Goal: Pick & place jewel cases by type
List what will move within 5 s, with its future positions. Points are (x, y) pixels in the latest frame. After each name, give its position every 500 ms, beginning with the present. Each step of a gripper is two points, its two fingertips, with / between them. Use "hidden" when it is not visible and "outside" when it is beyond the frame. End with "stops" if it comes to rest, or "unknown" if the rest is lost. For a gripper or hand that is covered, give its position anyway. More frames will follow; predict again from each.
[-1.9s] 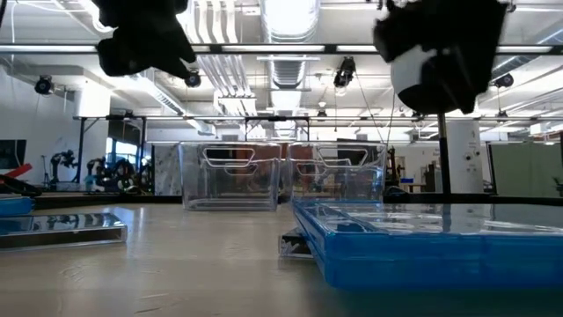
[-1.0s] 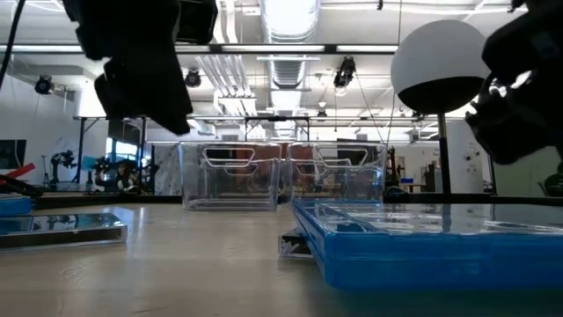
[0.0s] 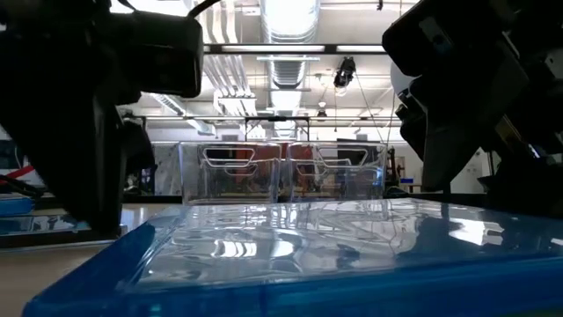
blue Blu-ray case: (327, 251) (334, 191) (340, 130) (358, 63) (348, 76) (323, 136) (322, 167) (321, 197) stops
blue Blu-ray case: hidden hidden (338, 205) (338, 205) (338, 205) (336, 205) (328, 206) (320, 206) stops
clear plastic bin: (230, 176) (230, 176) (230, 176) (230, 176) (230, 176) (229, 176) (223, 176) (216, 176) stops
clear plastic bin: (337, 177) (337, 177) (337, 177) (337, 177) (337, 177) (335, 177) (327, 177) (319, 177) stops
robot's left gripper: (99, 209)/(84, 192) (174, 239)/(172, 218) (186, 227)/(187, 209) (150, 85)/(153, 69) outside outside outside outside outside (43, 78)/(42, 64) outside
robot's right gripper: (434, 214)/(482, 266) (400, 149)/(442, 221) (394, 42)/(407, 69) (365, 41)/(365, 41) (344, 70)/(345, 71) (313, 121)/(313, 121) (292, 133)/(298, 139) (271, 106)/(292, 119) (239, 64)/(269, 89) (215, 31)/(242, 71) outside/(257, 32)

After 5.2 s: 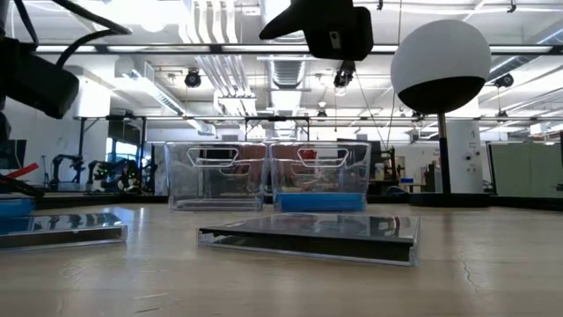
blue Blu-ray case: (7, 209) (55, 216) (99, 214) (99, 214) (108, 214) (110, 210) (109, 184) (163, 124) (216, 64) (286, 114) (308, 162)
clear CD jewel case: (49, 231) (121, 231) (180, 228) (180, 228) (180, 228) (180, 226) (188, 224) (204, 224) (220, 224) stops
clear CD jewel case: (315, 237) (315, 237) (376, 238) (376, 238) (376, 238) (376, 238) (378, 238) (385, 239) (391, 240) stops
robot's left gripper: outside (74, 192)/(74, 187) (94, 133)/(98, 129) outside outside (34, 197)/(40, 187) (55, 206)/(62, 195) (67, 191)/(73, 181) (105, 72)/(110, 60) (133, 35)/(139, 21) (135, 29)/(141, 15)
robot's right gripper: outside/(265, 33) outside/(264, 35) (223, 21)/(262, 66) (188, 159)/(228, 186) (189, 182)/(229, 207) (187, 185)/(221, 209) (147, 142)/(178, 173) (159, 152)/(168, 161) (249, 47)/(250, 48) (320, 88)/(321, 89) (302, 135)/(313, 141)

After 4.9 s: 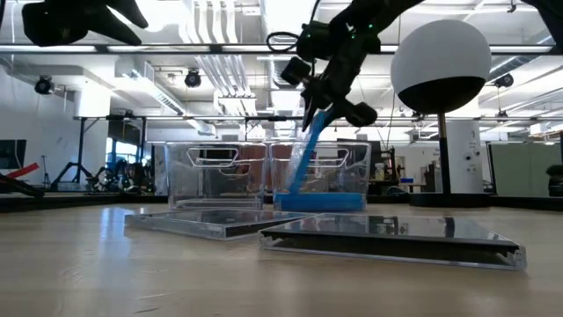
blue Blu-ray case: (304, 155) (321, 188) stops
clear CD jewel case: (220, 224) (220, 224) (220, 224) (220, 224) (220, 224) (221, 224) (222, 223) (224, 223) (217, 225) (208, 228) (199, 231)
clear CD jewel case: (391, 240) (391, 240) (391, 240) (429, 237) (466, 234) (498, 231) (522, 229) (546, 226) (551, 225) stops
robot's left gripper: (135, 29)/(141, 14) (128, 38)/(133, 24) (75, 127)/(76, 115) (124, 132)/(131, 122) (135, 147)/(142, 140) (133, 153)/(139, 146) (147, 186)/(152, 180) (151, 215)/(156, 209) (122, 217)/(123, 209) (149, 170)/(151, 158) (144, 191)/(149, 177)
robot's right gripper: (304, 132)/(310, 136) (326, 106)/(345, 116) (325, 61)/(345, 90) (253, 83)/(294, 118) (204, 170)/(255, 203) (340, 161)/(387, 178) (239, 187)/(287, 214) (228, 208)/(272, 236) (242, 145)/(280, 170) (277, 175)/(326, 199) (229, 196)/(286, 234)

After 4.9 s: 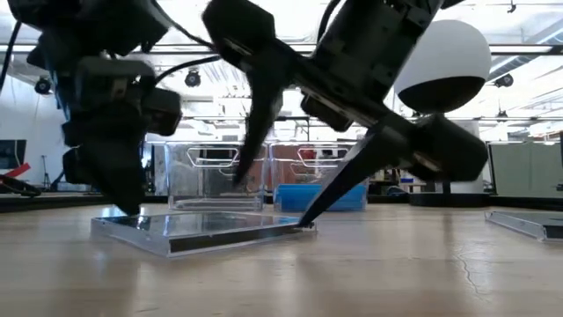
clear CD jewel case: (201, 231) (191, 231) (189, 231) (180, 229) (161, 209) (120, 176) (114, 195) (130, 228) (114, 229) (95, 211) (78, 166)
robot's left gripper: (133, 200)/(138, 189) (139, 198)/(145, 183) (135, 197)/(141, 185) (121, 209)/(126, 197) (98, 226)/(102, 215) (69, 198)/(71, 183) (49, 187)/(49, 169) (38, 190)/(38, 171) (10, 220)/(9, 204) outside outside
robot's right gripper: (241, 190)/(297, 225) (231, 210)/(287, 250) (229, 210)/(285, 249) (224, 209)/(271, 240) (191, 177)/(233, 210) (158, 85)/(198, 126) (132, 39)/(164, 79) (213, 161)/(256, 185) (195, 225)/(242, 247) (166, 169)/(209, 199) (109, 39)/(145, 88)

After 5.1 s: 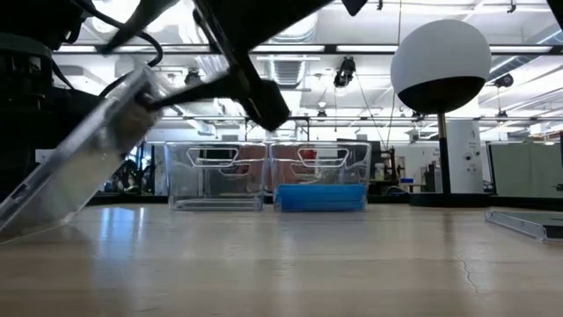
clear CD jewel case: (75, 157) (84, 158) (90, 160) (114, 146) (171, 110) (215, 90) (210, 142) (209, 169) (210, 182) (211, 194) (211, 199)
robot's left gripper: outside outside (36, 222)/(35, 207) (8, 200)/(3, 182) (8, 104)/(8, 82) (42, 73)/(43, 51) (57, 74)/(58, 53) (58, 82)/(59, 62) (62, 80)/(63, 60) stops
robot's right gripper: (109, 56)/(146, 103) (113, 85)/(150, 129) (128, 114)/(139, 127) (148, 126)/(155, 133) (197, 39)/(201, 44) (244, 72)/(246, 75) (244, 124)/(246, 127) (209, 138)/(221, 150) (272, 76)/(297, 89) (474, 63)/(484, 73) outside

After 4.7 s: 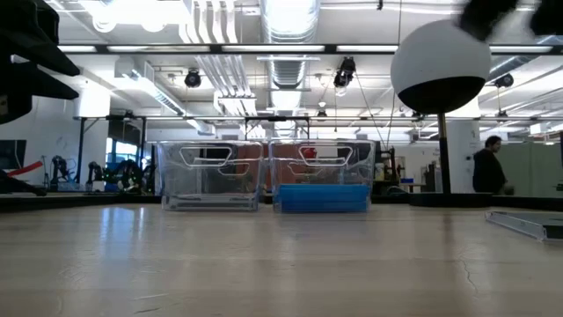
clear CD jewel case: (551, 225) (547, 225) (503, 222) (431, 218) (431, 218) (328, 219) (324, 222) (327, 223) (356, 209) (368, 183) (359, 156)
robot's left gripper: (64, 78)/(65, 58) (55, 73)/(56, 52) (52, 61)/(53, 37) (101, 102)/(108, 82) (162, 123)/(170, 104) (221, 184)/(233, 170) (241, 203)/(253, 191) (257, 214)/(269, 202) (285, 166)/(295, 147) (294, 136)/(305, 113) (343, 27)/outside
robot's right gripper: outside outside outside/(551, 201) (504, 165)/(538, 166) (467, 206)/(504, 218) (401, 197)/(436, 219) (367, 210)/(406, 233) (386, 215)/(428, 238) (408, 229)/(449, 249) (400, 223)/(439, 243) (389, 198)/(428, 231)

